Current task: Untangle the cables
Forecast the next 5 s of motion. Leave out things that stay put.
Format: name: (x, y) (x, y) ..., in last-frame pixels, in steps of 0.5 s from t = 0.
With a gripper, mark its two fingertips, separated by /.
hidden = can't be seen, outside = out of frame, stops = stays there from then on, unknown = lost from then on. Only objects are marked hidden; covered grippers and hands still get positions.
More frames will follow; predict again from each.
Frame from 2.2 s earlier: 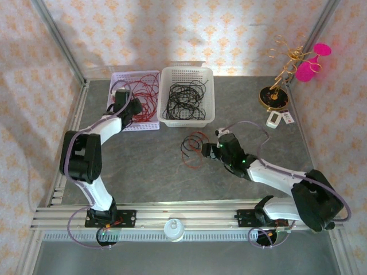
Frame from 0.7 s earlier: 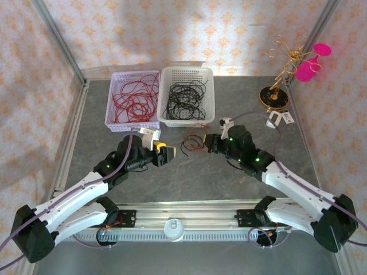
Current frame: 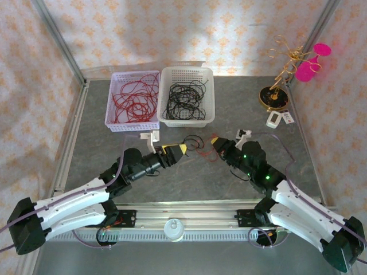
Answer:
red cable: (207, 148) (208, 143) (209, 143) (209, 143) (198, 146) (202, 143) (199, 139) (195, 135) (193, 132) (186, 119) (173, 106)
robot's left gripper: (178, 146)/(185, 146) (189, 150)/(192, 143) (203, 143)/(204, 137) (202, 132)/(202, 132) (215, 126)/(215, 126) (217, 122)/(217, 122) (209, 111)/(209, 111) (204, 108)/(204, 108) (201, 107)/(201, 107) (175, 79)/(175, 79) (152, 59)/(152, 59)
robot's right gripper: (213, 140)/(213, 141) (215, 136)/(215, 136) (213, 137)/(213, 137) (213, 137)/(213, 138) (208, 133)/(206, 141) (204, 130)/(203, 137) (209, 128)/(217, 133) (200, 146)/(207, 148) (192, 152)/(194, 153) (203, 160)/(203, 160) (205, 154)/(206, 154)

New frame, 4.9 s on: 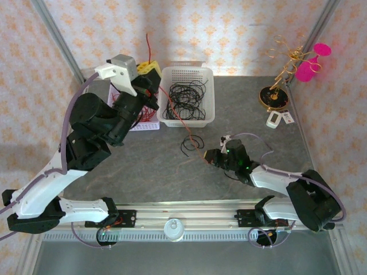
red cable: (174, 108) (163, 92) (131, 63) (130, 71) (133, 91) (134, 101) stops
robot's left gripper: (155, 62)/(155, 62) (146, 47)/(146, 47) outside (117, 8)/(117, 8) (134, 65)/(134, 65) (121, 95)/(126, 93) (113, 107)/(128, 97) (104, 112)/(121, 102) (121, 140)/(137, 134) stops
robot's right gripper: (205, 154)/(205, 155) (204, 142)/(211, 145) (208, 140)/(216, 144) (207, 143)/(216, 146) (206, 143)/(214, 146) (203, 142)/(212, 144) (195, 143)/(204, 144) (188, 146)/(194, 145) (184, 155)/(190, 154) (185, 155)/(190, 153) (188, 154)/(188, 154)

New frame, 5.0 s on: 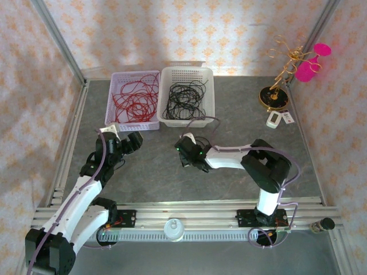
black cable: (196, 147) (178, 155) (172, 158) (171, 159) (171, 156) (177, 147) (181, 149) (185, 145) (188, 140) (192, 135) (184, 114)
robot's left gripper: (122, 141)/(138, 134) (151, 152)/(157, 148) (164, 157)/(166, 152) (169, 161)/(171, 154) (174, 153)/(174, 153) (180, 146)/(180, 146) (185, 150)/(185, 150) (186, 150)/(186, 150) (185, 144)/(185, 144) (180, 119)/(180, 119) (186, 102)/(186, 102)
robot's right gripper: (188, 154)/(188, 154) (177, 157)/(177, 157) (174, 162)/(174, 162) (174, 161)/(174, 161) (173, 160)/(174, 159) (192, 147)/(201, 143) (198, 148)/(201, 155) (189, 153)/(191, 159) (188, 154)/(188, 154) (201, 149)/(201, 149) (209, 142)/(209, 142)

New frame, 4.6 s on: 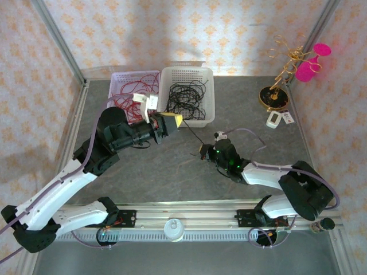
black cable: (193, 134) (182, 109) (171, 84) (164, 65) (173, 68) (182, 73) (183, 83) (185, 94) (186, 100) stops
robot's left gripper: (181, 116)/(181, 116) (187, 98)/(187, 98) (184, 83)/(184, 83) (170, 55)/(170, 55) (176, 40)/(176, 40) (194, 51)/(194, 51) (194, 77)/(196, 77) (185, 99)/(197, 99) (159, 101)/(176, 99) (146, 135)/(161, 134) (145, 141)/(161, 140)
robot's right gripper: (202, 147)/(202, 147) (212, 139)/(212, 139) (217, 141)/(220, 141) (224, 142)/(233, 143) (232, 137)/(242, 139) (233, 138)/(244, 141) (233, 139)/(244, 142) (238, 136)/(250, 140) (245, 134)/(257, 138) (254, 127)/(269, 133) (256, 127)/(270, 132)

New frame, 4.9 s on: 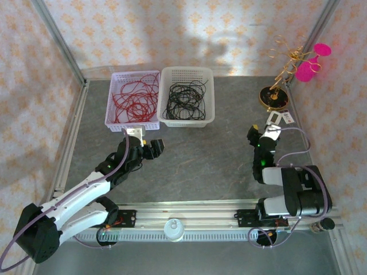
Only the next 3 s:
robot's left gripper: (145, 141)/(160, 140) (140, 140)/(159, 137) (99, 127)/(120, 118) (103, 128)/(124, 123) (104, 132)/(124, 128) (108, 127)/(128, 126) (108, 127)/(128, 126)

